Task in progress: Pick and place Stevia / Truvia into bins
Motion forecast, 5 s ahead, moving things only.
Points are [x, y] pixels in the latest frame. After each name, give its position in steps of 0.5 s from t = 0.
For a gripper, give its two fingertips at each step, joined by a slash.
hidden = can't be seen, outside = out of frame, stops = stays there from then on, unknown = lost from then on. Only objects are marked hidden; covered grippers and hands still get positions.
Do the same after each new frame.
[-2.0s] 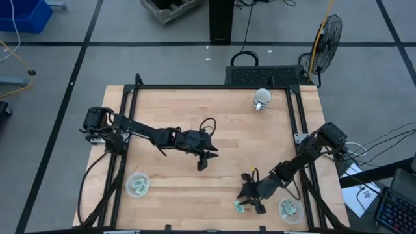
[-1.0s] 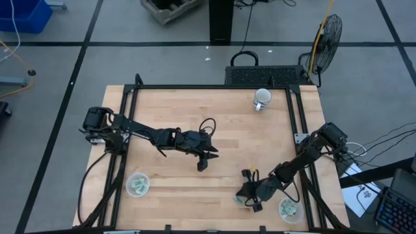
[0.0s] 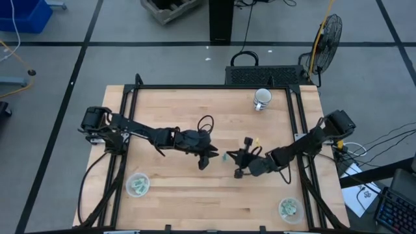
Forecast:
green sweetener packet: [225, 157] [220, 150] [219, 147] [217, 147] [218, 146] hidden hidden hidden hidden hidden [140, 181]
robot's left gripper: [217, 150]/[218, 155] [218, 144]/[219, 148] [218, 142]/[219, 146] [218, 139]/[219, 143] [218, 141]/[218, 142] [205, 146]/[205, 146] [158, 156]/[158, 156] [141, 176]/[141, 176] [141, 177]/[142, 178] [143, 173]/[144, 176] [147, 138]/[148, 141]
robot's right gripper: [227, 152]/[227, 152] [223, 145]/[223, 145] [222, 141]/[222, 141] [221, 142]/[221, 142] [221, 142]/[221, 142] [221, 144]/[222, 140] [223, 143]/[224, 139] [224, 141]/[225, 137] [224, 137]/[226, 133] [220, 133]/[221, 128] [248, 120]/[250, 115]

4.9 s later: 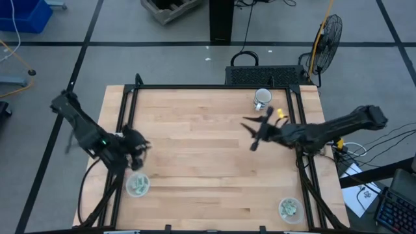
robot's left gripper: [151, 144]/[153, 148] [146, 129]/[147, 132] [157, 135]/[158, 139] [146, 120]/[146, 124] [154, 126]/[155, 130] [160, 129]/[161, 132] [163, 130]/[163, 134] stops
robot's right gripper: [240, 122]/[242, 117] [262, 125]/[264, 122] [260, 127]/[261, 123] [267, 120]/[269, 117] [268, 119]/[270, 115] [267, 121]/[269, 117] [260, 134]/[261, 130] stops

